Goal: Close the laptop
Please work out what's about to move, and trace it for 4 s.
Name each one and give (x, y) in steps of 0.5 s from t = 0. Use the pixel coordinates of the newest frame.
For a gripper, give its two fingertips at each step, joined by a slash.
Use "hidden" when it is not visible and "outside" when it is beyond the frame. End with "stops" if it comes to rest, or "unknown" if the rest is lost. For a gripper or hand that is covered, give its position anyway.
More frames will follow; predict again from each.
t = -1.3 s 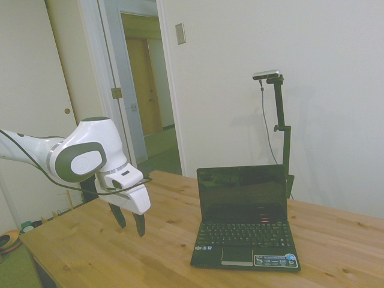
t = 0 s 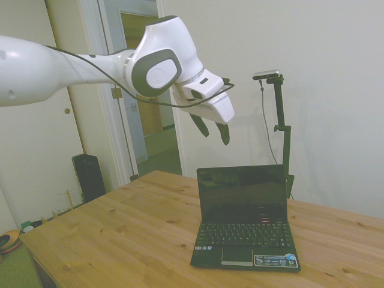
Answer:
black laptop: (244, 219) (244, 219) (244, 219) (244, 219) (244, 219) (244, 219) (244, 223) (244, 230) (245, 243)
gripper: (227, 142)/(209, 134) (231, 139)/(212, 136) (242, 150)/(220, 152) (249, 158)/(227, 160) (245, 162)/(233, 163) (241, 166)/(238, 167) (242, 170)/(242, 170) (243, 193)/(243, 193) (237, 236)/(237, 236)

